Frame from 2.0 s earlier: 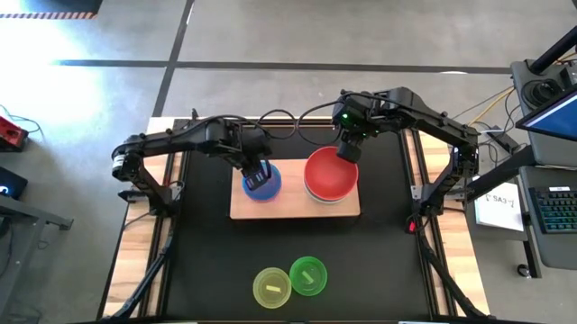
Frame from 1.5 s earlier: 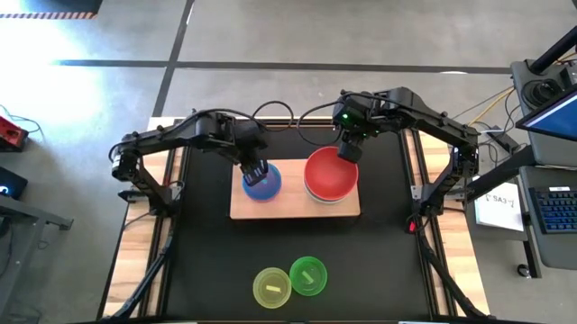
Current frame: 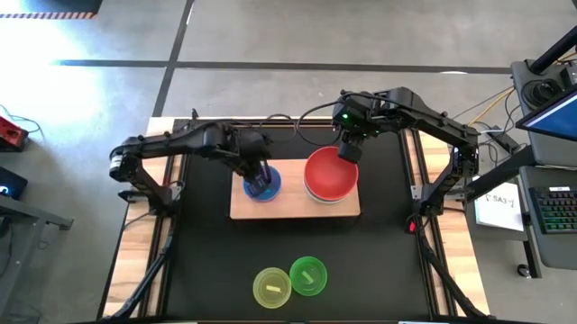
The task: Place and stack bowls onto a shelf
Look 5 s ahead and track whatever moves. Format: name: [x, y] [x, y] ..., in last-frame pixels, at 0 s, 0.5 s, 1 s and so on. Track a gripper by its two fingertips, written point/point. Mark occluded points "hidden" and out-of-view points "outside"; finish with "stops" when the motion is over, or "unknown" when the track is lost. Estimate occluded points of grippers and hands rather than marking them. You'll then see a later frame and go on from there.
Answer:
yellow bowl: [272, 287] [272, 287] [272, 287] [272, 287] [272, 286] [269, 283] [268, 283] [276, 275] [282, 243] [280, 208] [280, 182]
left gripper: [255, 193]/[268, 186] [259, 237]/[271, 231] [263, 280]/[275, 276] [268, 295]/[279, 285] [270, 293]/[282, 278] [273, 292]/[284, 278] [276, 289]/[284, 281] [285, 282]/[289, 277] [287, 251]/[291, 248] [285, 218]/[288, 214] [283, 193]/[286, 190]
right gripper: [342, 157]/[353, 161] [340, 164]/[347, 171] [339, 170]/[341, 181] [342, 179]/[344, 190] [344, 189]/[348, 201] [343, 197]/[348, 208] [343, 199]/[348, 210] [344, 199]/[349, 210] [348, 193]/[353, 204] [354, 187]/[358, 198] [357, 184]/[360, 196]

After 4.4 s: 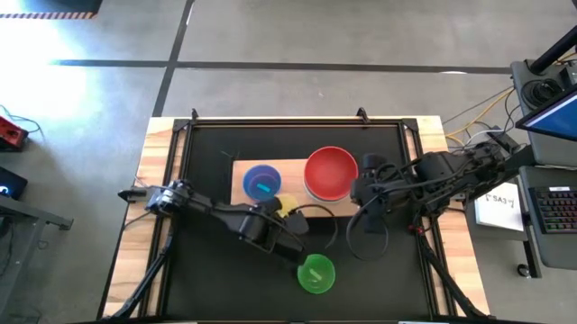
yellow bowl: [280, 213] [280, 184] [279, 170] [268, 165] [252, 174] [255, 176] [260, 181] [263, 185] stops
left gripper: [285, 223]/[288, 220] [283, 195]/[287, 193] [281, 182]/[285, 179] [271, 176]/[275, 175] [256, 184]/[260, 182] [260, 186]/[263, 184] [265, 191]/[269, 188] [265, 194]/[271, 188] [266, 198]/[273, 187] [279, 214]/[273, 200] [280, 217]/[275, 203]
right gripper: [353, 187]/[357, 199] [357, 184]/[360, 196] [357, 184]/[360, 196] [357, 184]/[360, 196] [357, 184]/[360, 196] [357, 184]/[360, 196] [357, 184]/[360, 196] [357, 184]/[360, 196] [356, 204]/[359, 216] [361, 260]/[357, 274] [338, 274]/[333, 288]

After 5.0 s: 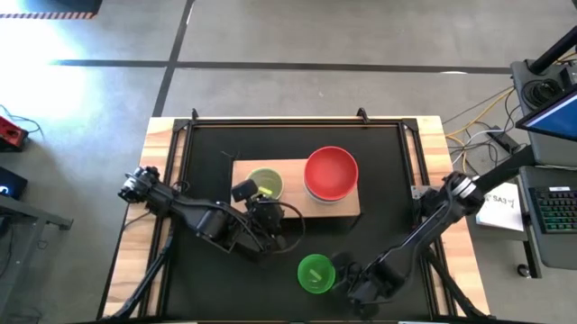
green bowl: [316, 274] [311, 270] [308, 267] [308, 267] [308, 267] [312, 265] [316, 262] [319, 259] [325, 256] [328, 265] [327, 272]
left gripper: [280, 217]/[275, 203] [279, 219]/[274, 206] [279, 221]/[273, 207] [279, 221]/[273, 207] [279, 221]/[273, 207] [280, 219]/[275, 206] [285, 216]/[279, 202] [294, 216]/[291, 205] [298, 242]/[306, 235] [305, 271]/[316, 263] [308, 278]/[320, 270]
right gripper: [338, 274]/[333, 288] [331, 273]/[325, 284] [325, 271]/[319, 281] [322, 271]/[317, 279] [320, 272]/[317, 277] [322, 272]/[320, 276] [326, 270]/[323, 274] [331, 267]/[328, 271] [341, 265]/[338, 269] [343, 271]/[340, 276] [342, 278]/[339, 282]

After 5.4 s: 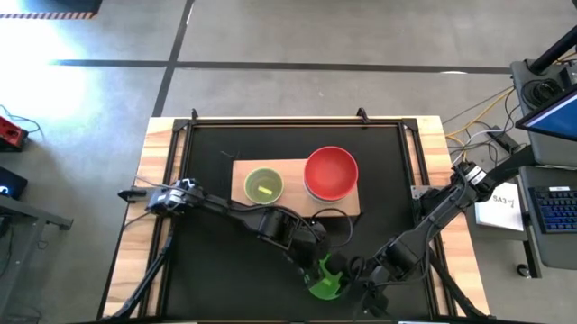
green bowl: [325, 277] [322, 281] [318, 283] [315, 284] [317, 282] [320, 278] [311, 270] [296, 233] [286, 195] [270, 183] [261, 183]
left gripper: [310, 283]/[323, 275] [308, 287]/[322, 279] [306, 288]/[320, 280] [303, 289]/[319, 281] [305, 286]/[321, 279] [307, 282]/[322, 275] [300, 274]/[315, 268] [287, 242]/[301, 235] [277, 207]/[290, 198] [262, 194]/[273, 186] [253, 194]/[264, 187]
right gripper: [342, 283]/[339, 287] [339, 285]/[337, 290] [336, 283]/[334, 289] [333, 278]/[332, 287] [331, 270]/[340, 287] [339, 260]/[348, 278] [356, 247]/[359, 266] [373, 234]/[377, 255] [384, 224]/[387, 246] [389, 219]/[392, 241] [388, 219]/[391, 240]

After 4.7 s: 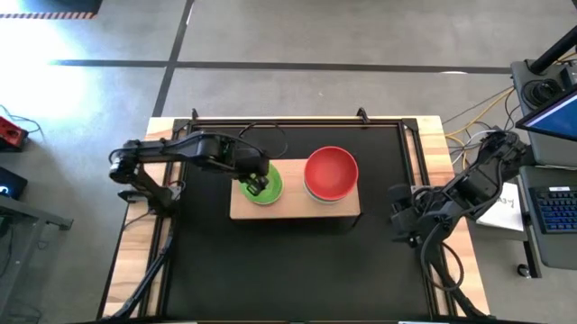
left gripper: [253, 193]/[264, 187] [253, 194]/[264, 187] [253, 195]/[264, 187] [250, 196]/[261, 187] [236, 197]/[245, 187] [227, 196]/[234, 184] [223, 193]/[227, 179] [219, 191]/[222, 175] [221, 192]/[222, 176] [234, 195]/[228, 183] [248, 195]/[242, 186]
right gripper: [389, 219]/[392, 240] [388, 220]/[391, 241] [386, 221]/[390, 241] [384, 221]/[389, 240] [385, 215]/[392, 232] [382, 212]/[390, 228] [376, 212]/[384, 227] [371, 213]/[379, 227] stops

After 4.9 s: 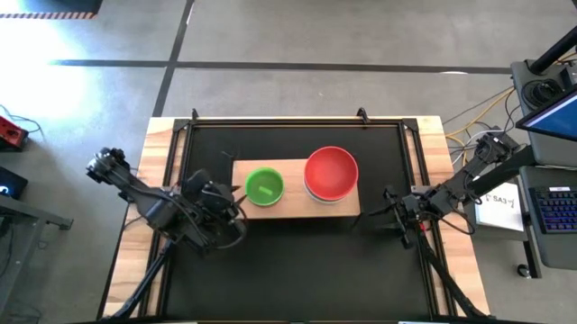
yellow bowl: [263, 185] [261, 186] [260, 187] [260, 189] [264, 190] [268, 191] [277, 179] stops
green bowl: [264, 186] [261, 187] [257, 187] [257, 188] [261, 190] [265, 192] [277, 179] stops
left gripper: [247, 195]/[241, 186] [251, 193]/[246, 185] [255, 191]/[250, 184] [260, 190]/[256, 183] [267, 189]/[263, 182] [274, 189]/[269, 181] [273, 187]/[269, 179] [262, 188]/[259, 179] [249, 197]/[249, 188] [240, 203]/[241, 193] [233, 202]/[234, 193]

